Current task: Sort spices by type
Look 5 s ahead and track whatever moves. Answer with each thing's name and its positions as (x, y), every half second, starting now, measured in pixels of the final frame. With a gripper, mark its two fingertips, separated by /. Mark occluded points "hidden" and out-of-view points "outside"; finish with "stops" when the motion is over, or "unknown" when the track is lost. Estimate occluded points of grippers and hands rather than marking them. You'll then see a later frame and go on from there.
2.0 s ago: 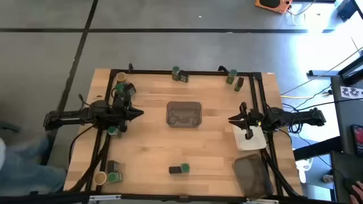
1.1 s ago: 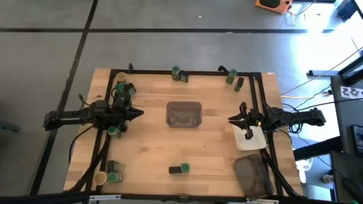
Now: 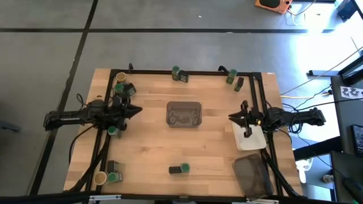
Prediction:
robot's left gripper: (142, 108)/(142, 109) (142, 106)/(142, 107) (153, 111)/(153, 111) (166, 124)/(166, 124) (154, 119)/(154, 119) (138, 108)/(139, 109) (132, 98)/(136, 108) (128, 96)/(134, 105) (123, 94)/(131, 106) (120, 93)/(129, 104) (118, 100)/(127, 111)
robot's right gripper: (228, 117)/(228, 115) (229, 111)/(229, 109) (228, 111)/(228, 109) (225, 110)/(225, 108) (214, 107)/(215, 105) (205, 98)/(207, 96) stops

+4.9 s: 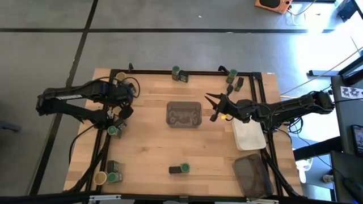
robot's left gripper: (118, 97)/(128, 108) (115, 102)/(124, 114) (114, 106)/(122, 118) (118, 109)/(123, 117) (122, 106)/(127, 115) (133, 103)/(137, 112) (151, 102)/(154, 112) (167, 102)/(168, 112) stops

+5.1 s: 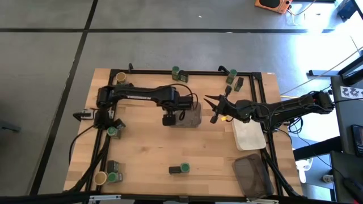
robot's left gripper: (169, 101)/(169, 114) (160, 91)/(163, 104) (149, 82)/(154, 96) (140, 81)/(146, 93) (128, 83)/(135, 93) (129, 81)/(137, 90) (128, 81)/(135, 90) (128, 80)/(136, 89) (125, 83)/(133, 91) (127, 90)/(134, 98) (132, 92)/(135, 95)

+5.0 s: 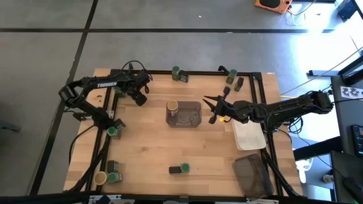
black spice tin: (130, 90) hidden hidden hidden hidden hidden hidden (175, 141) (175, 141) (176, 141) (184, 143)
robot's left gripper: (132, 92)/(135, 95) (137, 100)/(139, 104) (148, 120)/(149, 125) (161, 136)/(161, 140) (173, 141)/(173, 146) (175, 138)/(175, 145) (171, 135)/(170, 145) (156, 130)/(155, 140) (151, 132)/(151, 141) stops
robot's right gripper: (203, 99)/(204, 96) (202, 98)/(203, 96) (201, 100)/(202, 97) (200, 103)/(201, 101) (199, 106)/(200, 104) (199, 108)/(199, 106) (198, 127)/(197, 118) (179, 142)/(178, 130) (174, 146)/(174, 135) (174, 144)/(174, 139) (185, 144)/(185, 139)

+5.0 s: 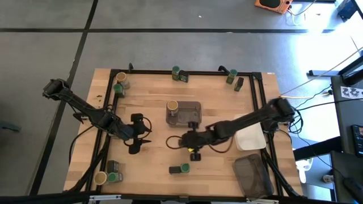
black spice tin: (184, 143) hidden hidden hidden hidden hidden hidden hidden hidden hidden (237, 118)
white plastic container: (249, 134) (249, 134) (250, 135) (250, 135) (249, 134) (249, 134) (246, 130) (245, 128) stops
robot's right gripper: (184, 145)/(184, 140) (214, 123)/(216, 119) (234, 118)/(238, 115) (238, 120)/(242, 118) (241, 126)/(244, 124) (237, 123)/(241, 121) (235, 117)/(239, 116) (234, 116)/(241, 114) (235, 112)/(243, 109) (238, 97)/(247, 94) (238, 83)/(246, 81)

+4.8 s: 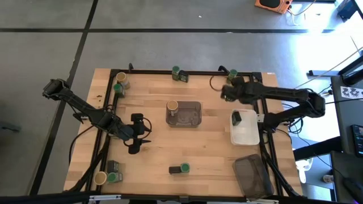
robot's right gripper: (236, 88)/(244, 86) (237, 79)/(246, 78) (236, 80)/(244, 80) (236, 80)/(244, 80) (236, 82)/(244, 82) (236, 82)/(240, 82) (241, 78)/(245, 77) (244, 90)/(248, 89) (247, 103)/(251, 102) (248, 110)/(253, 109) (242, 113)/(247, 111)

